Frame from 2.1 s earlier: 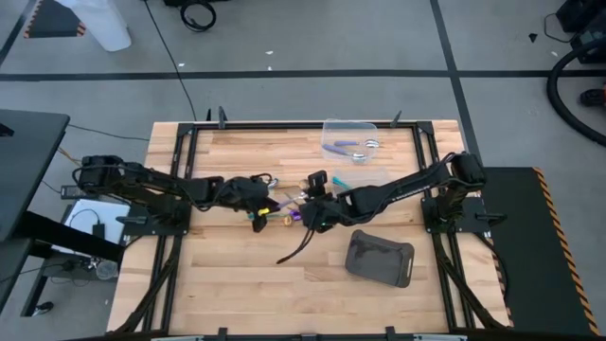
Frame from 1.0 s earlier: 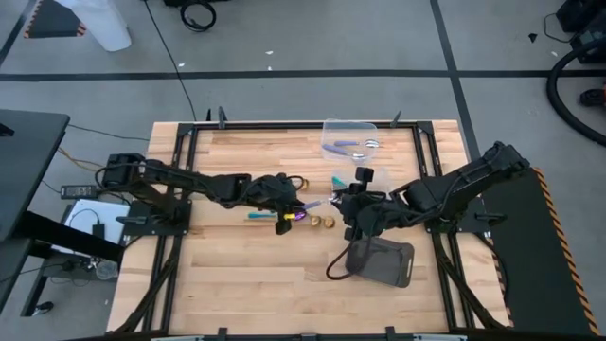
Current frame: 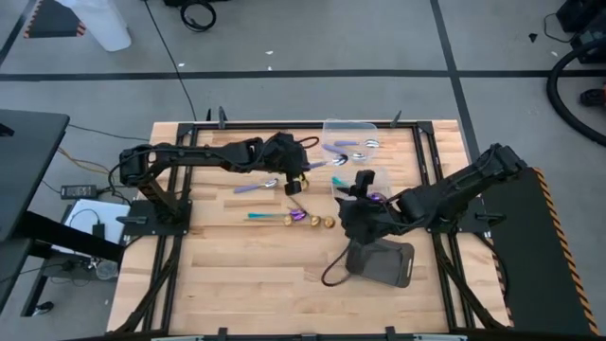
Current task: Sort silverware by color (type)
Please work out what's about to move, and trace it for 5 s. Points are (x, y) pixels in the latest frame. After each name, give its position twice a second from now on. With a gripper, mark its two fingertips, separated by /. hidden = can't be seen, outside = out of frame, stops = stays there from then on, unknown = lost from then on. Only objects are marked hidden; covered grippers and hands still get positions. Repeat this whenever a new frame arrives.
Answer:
silver spoon with lavender handle: (325, 163) (331, 179) (331, 182) (331, 184) (330, 187) (339, 186) hidden hidden (347, 148) stops
robot's left gripper: (309, 166)/(309, 169) (316, 180)/(317, 183) (318, 182)/(318, 185) (318, 181)/(318, 186) (312, 172)/(312, 183) (288, 180)/(289, 190) (273, 181)/(275, 191) (270, 183)/(271, 194) stops
robot's right gripper: (336, 196)/(337, 187) (331, 183)/(330, 174) (330, 182)/(329, 176) (329, 180)/(329, 178) (329, 186)/(328, 184) (337, 185)/(336, 183) (339, 165)/(339, 162) (346, 142)/(347, 140) (346, 137)/(347, 135) (348, 147)/(350, 143) (347, 142)/(351, 136)

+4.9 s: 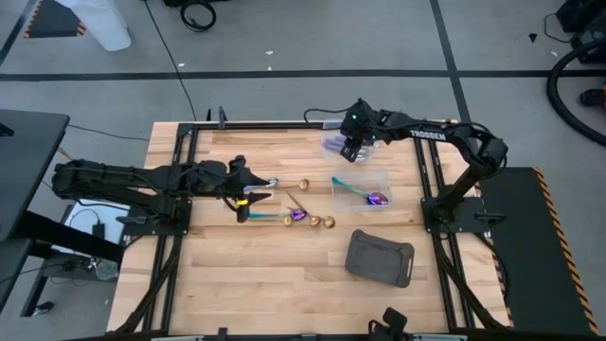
robot's left gripper: (270, 183)/(271, 194) (270, 183)/(271, 194) (270, 183)/(271, 194) (270, 183)/(271, 194) (269, 184)/(270, 195) (264, 188)/(265, 199) (258, 187)/(261, 197) (252, 183)/(254, 193) (246, 183)/(249, 191) (242, 193)/(243, 196) (248, 194)/(249, 195)
robot's right gripper: (345, 143)/(349, 137) (353, 144)/(356, 139) (355, 144)/(357, 141) (344, 142)/(346, 140) (341, 145)/(343, 141) (334, 147)/(337, 143) (315, 168)/(316, 163) (309, 188)/(310, 182) (304, 204)/(305, 197) (304, 212)/(304, 205) (309, 210)/(309, 204)

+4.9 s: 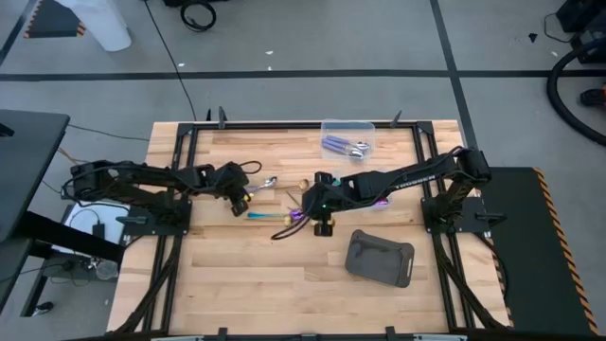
silver spoon with lavender handle: (256, 187) (258, 187) (261, 188) (262, 190) (264, 192) (269, 194) (275, 196) (281, 198) (287, 199) (303, 194) hidden
robot's left gripper: (245, 194)/(247, 196) (251, 194)/(251, 194) (248, 186)/(253, 195) (247, 195)/(249, 199) (251, 198)/(252, 200) (264, 196)/(265, 198) (275, 197)/(276, 199) (279, 199)/(280, 202) stops
robot's right gripper: (307, 212)/(307, 205) (309, 207)/(308, 201) (303, 210)/(303, 204) (303, 210)/(302, 204) (303, 210)/(302, 204) (295, 203)/(294, 195) (293, 193)/(290, 185) (291, 189)/(288, 184) (293, 191)/(293, 191) (315, 181)/(315, 181) (315, 165)/(315, 165)

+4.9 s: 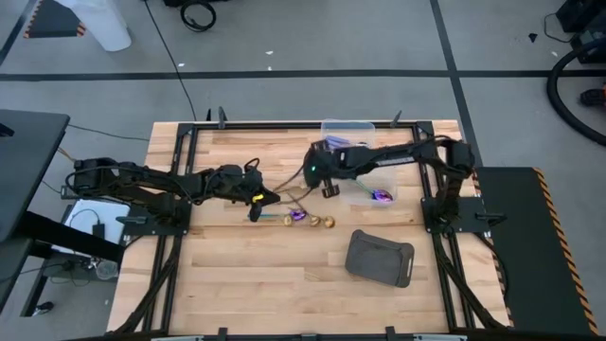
silver spoon with lavender handle: hidden (322, 144) (336, 144) (346, 143) hidden hidden hidden hidden hidden (346, 145) (346, 145)
robot's left gripper: (280, 198)/(280, 200) (280, 198)/(280, 200) (279, 198)/(280, 200) (279, 198)/(280, 200) (275, 200)/(276, 205) (267, 207)/(268, 213) (272, 208)/(273, 214) (278, 209)/(279, 216) (275, 212)/(276, 218) (272, 216)/(272, 217) (282, 212)/(282, 213)
robot's right gripper: (316, 169)/(316, 169) (320, 149)/(320, 149) (336, 137)/(336, 137) (348, 141)/(348, 141) (347, 145)/(350, 142) (338, 141)/(342, 137) (321, 163)/(323, 157) (314, 184)/(316, 178) (314, 199)/(316, 193) stops

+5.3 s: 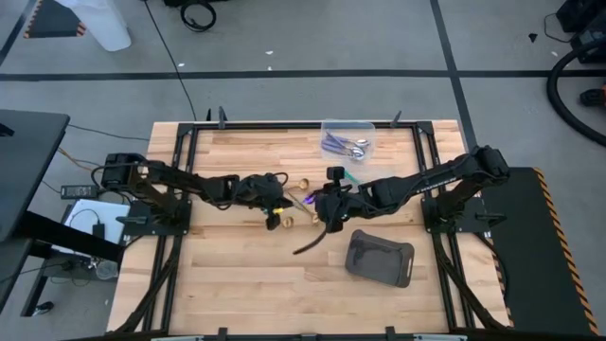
iridescent teal and purple spoon: (294, 204) (304, 196) hidden hidden hidden (315, 200) (331, 186) (349, 177) (362, 178) stops
robot's left gripper: (292, 204)/(292, 205) (307, 196)/(307, 197) (310, 192)/(311, 194) (312, 194)/(312, 195) (313, 192)/(313, 195) (309, 188)/(310, 198) (294, 190)/(294, 201) (294, 184)/(294, 196) (295, 190)/(294, 202) stops
robot's right gripper: (315, 198)/(315, 191) (318, 194)/(317, 188) (319, 196)/(317, 189) (319, 191)/(318, 187) (318, 193)/(318, 192) (319, 199)/(318, 198) (339, 185)/(339, 183) (364, 175)/(364, 174) (368, 178)/(368, 177) (369, 182)/(370, 181) (368, 187)/(370, 185)

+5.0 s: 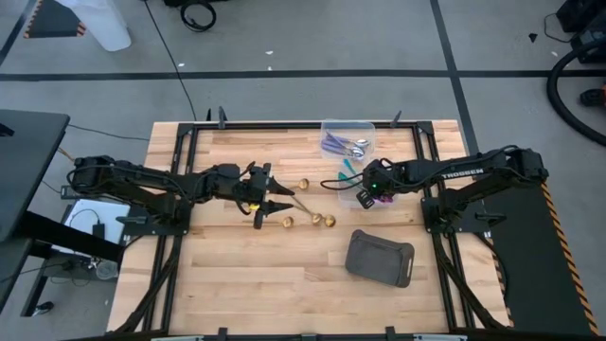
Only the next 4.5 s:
robot's left gripper: (295, 194)/(293, 205) (295, 193)/(294, 204) (295, 194)/(293, 205) (294, 195)/(293, 206) (294, 195)/(293, 206) (293, 196)/(293, 207) (293, 198)/(292, 209) (286, 217)/(285, 227) (275, 217)/(275, 226) (273, 217)/(273, 225)
robot's right gripper: (368, 187)/(370, 185) (359, 180)/(362, 178) (355, 179)/(358, 177) (353, 177)/(353, 177) (352, 183)/(352, 182) (353, 183)/(353, 183) (355, 190)/(355, 189) (354, 191)/(355, 187) (346, 189)/(348, 184) (326, 211)/(326, 205)

